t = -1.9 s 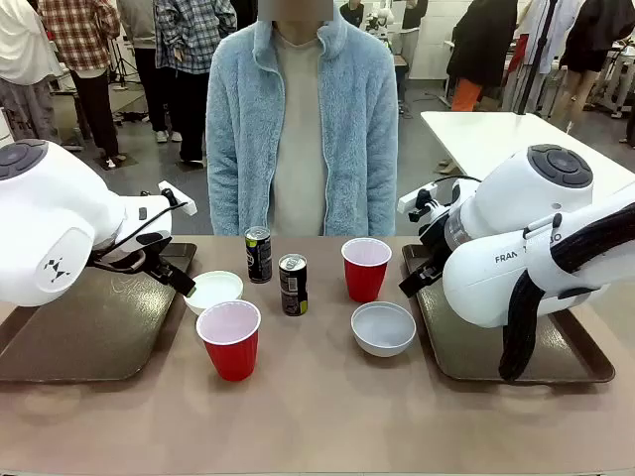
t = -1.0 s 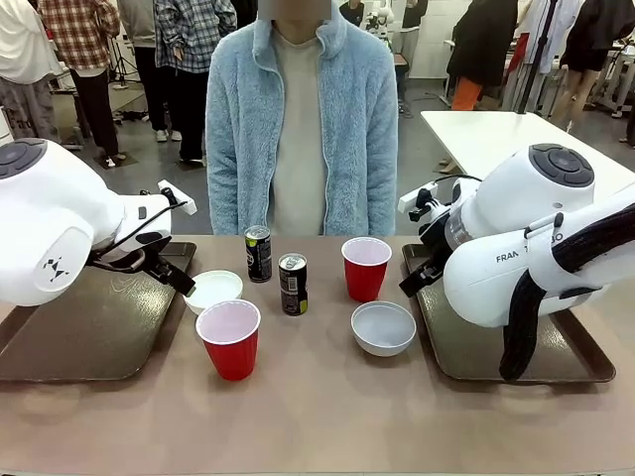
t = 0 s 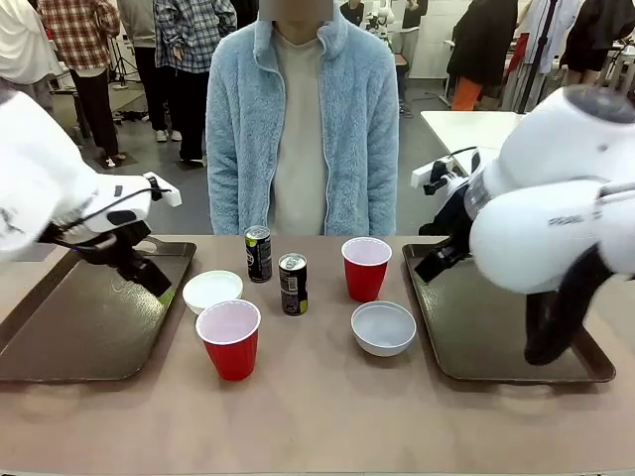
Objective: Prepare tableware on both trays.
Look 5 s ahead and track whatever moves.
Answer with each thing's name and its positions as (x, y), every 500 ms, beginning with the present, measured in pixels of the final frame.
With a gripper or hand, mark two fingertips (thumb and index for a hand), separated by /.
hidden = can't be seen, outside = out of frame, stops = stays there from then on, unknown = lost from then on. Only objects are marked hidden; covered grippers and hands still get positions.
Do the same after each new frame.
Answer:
black drink can: (293, 285) (293, 285) (293, 285) (293, 285) (293, 285) (293, 285) (293, 285) (293, 285) (296, 274) (315, 220) (333, 165)
hand on the right: outside outside outside outside outside outside (338, 197)/(343, 204) (315, 231)/(322, 244) (287, 267)/(298, 286) (303, 218)/(313, 231) (320, 168)/(328, 175)
robot's left gripper: (168, 298)/(136, 275) (116, 325)/(89, 302) (118, 315)/(89, 297) (69, 241)/(58, 265) (9, 237)/(8, 271) outside outside outside (50, 193)/(13, 211) (126, 227)/(83, 231) (183, 259)/(140, 257)
robot's right gripper: (454, 255)/(419, 279) (501, 302)/(462, 324) (502, 302)/(463, 319) (552, 289)/(544, 268) (595, 295)/(593, 262) (610, 296)/(606, 262) stops

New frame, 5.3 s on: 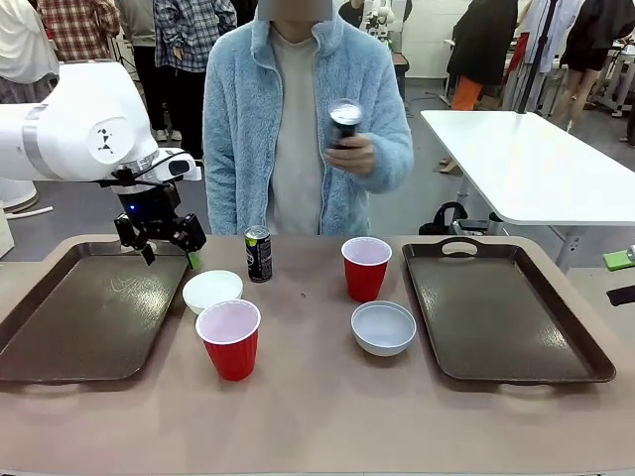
black drink can: (344, 133) (486, 199) (513, 241) (508, 248) stops
black drink can: (258, 254) (258, 254) (258, 254) (258, 254) (258, 254) (258, 254) (258, 254) (258, 254) (258, 254) (248, 250) (189, 238)
white bowl: (212, 294) (212, 294) (212, 294) (212, 294) (215, 294) (223, 292) (217, 285) (189, 273) (132, 267) (81, 280) (70, 300)
hand on the left: outside outside outside outside outside outside outside (238, 238)/(231, 246) (258, 231)/(250, 246) (266, 245)/(252, 265) (209, 235)/(190, 255)
hand on the right: (329, 139)/(337, 142) (467, 203)/(494, 206) (497, 240)/(524, 230) (474, 230)/(494, 218) outside outside outside outside outside outside outside
robot's left gripper: (194, 265)/(152, 262) (206, 267)/(165, 262) (210, 268)/(170, 264) (216, 278)/(177, 273) (211, 289)/(209, 288) (209, 287)/(209, 287) (204, 284)/(202, 284) (165, 265)/(163, 265) (111, 264)/(109, 264) (50, 275)/(48, 275) (53, 297)/(51, 297)

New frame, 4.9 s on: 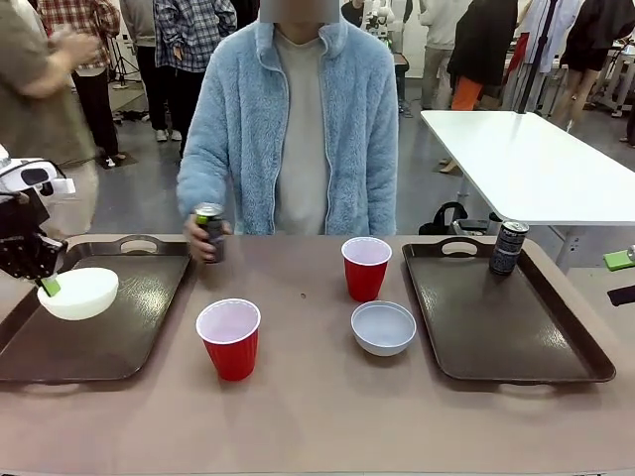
black drink can: (209, 233) (107, 260) (104, 269) stops
white bowl: (77, 294) (40, 327) (43, 326) (72, 319) (104, 318) (110, 320) stops
hand on the left: (230, 229)/(213, 249) (126, 260)/(96, 278) (115, 245)/(95, 253) (107, 206)/(100, 205) outside outside outside outside outside outside outside
hand on the right: outside outside outside outside outside outside outside outside (359, 220)/(362, 234) (348, 227)/(378, 252) (345, 250)/(386, 277)
robot's left gripper: (53, 294)/(51, 294) (14, 323)/(12, 322) (8, 329)/(6, 329) (53, 314)/(51, 314) (85, 317)/(84, 316) (93, 316)/(80, 315) (100, 308)/(63, 306) (93, 277)/(48, 277) (93, 278)/(48, 279) (81, 251)/(41, 259) outside
robot's right gripper: (611, 297)/(606, 263) (611, 298)/(606, 263) (611, 298)/(607, 263) (611, 297)/(607, 263) (611, 297)/(607, 263) (611, 297)/(607, 263) (611, 297)/(607, 263) (611, 297)/(607, 263) (611, 297)/(607, 263) (617, 288)/(609, 257) (561, 249)/(527, 232)

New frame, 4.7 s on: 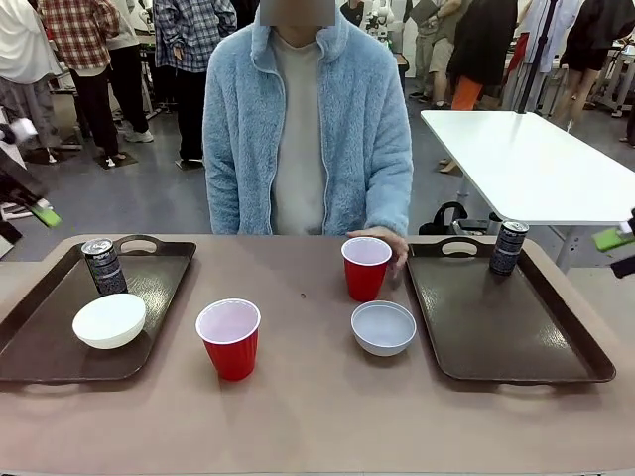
red plastic cup: (366, 269) (366, 269) (342, 199) (318, 128) (356, 140) (434, 207) (512, 273) (530, 289) stops
hand on the right: (347, 234)/(397, 268) (344, 260)/(379, 283) (321, 196)/(348, 214) (298, 133)/(317, 145) (334, 145)/(354, 152) (408, 208)/(437, 209) (483, 271)/(519, 266) (466, 264)/(497, 267) (390, 242)/(403, 250) outside outside
robot's left gripper: (53, 226)/(20, 241) outside outside stops
robot's right gripper: (613, 270)/(595, 244) (515, 255)/(474, 246) (466, 275)/(420, 275) (482, 273)/(434, 275) (481, 267)/(432, 272) (548, 273)/(491, 276) (567, 282)/(512, 286) (572, 277)/(516, 281) (554, 282)/(499, 286) (451, 293)/(397, 295) (437, 317)/(384, 320)

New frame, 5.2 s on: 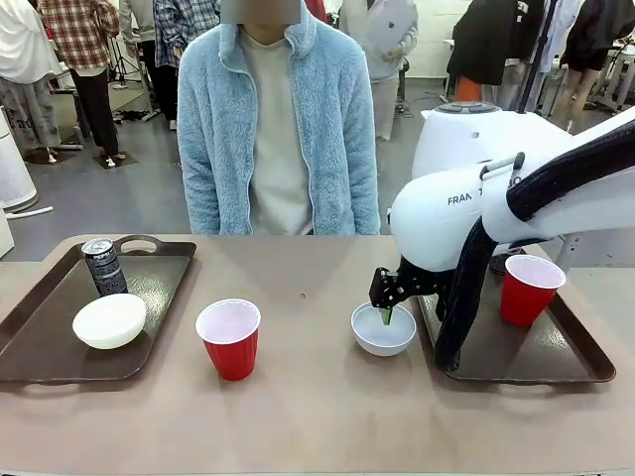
red plastic cup: (229, 339) (229, 339) (229, 339) (229, 339) (230, 339) (222, 302) (169, 258) (150, 256) stops
pale blue-grey bowl: (383, 328) (383, 328) (378, 329) (371, 330) (378, 311) (460, 283) (525, 283) (528, 287) (512, 299) (495, 317) (478, 335)
hand on the left: outside outside outside outside (250, 320)/(208, 364) (239, 282)/(203, 326) (195, 249)/(149, 273) (181, 250)/(132, 258) (184, 255)/(134, 253) outside outside
robot's right gripper: (437, 318)/(386, 321) (424, 328)/(387, 329) (404, 328)/(394, 328) (401, 328)/(397, 328) (406, 308)/(404, 308) (489, 268)/(487, 268) (575, 276)/(572, 276) (569, 276)/(567, 276) (528, 293)/(527, 293) (500, 318)/(498, 318) (516, 326)/(484, 330)

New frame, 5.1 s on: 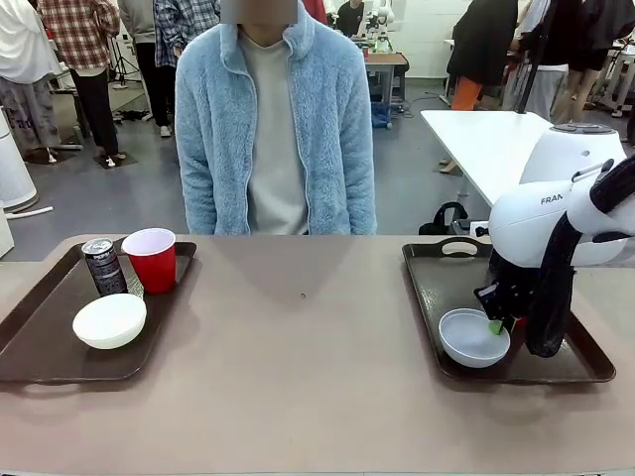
robot's right gripper: (520, 323)/(481, 328) (551, 310)/(510, 316) (595, 305)/(544, 315) (600, 302)/(548, 313) (599, 303)/(548, 314) (599, 303)/(548, 314) (624, 269)/(577, 249) outside outside outside outside

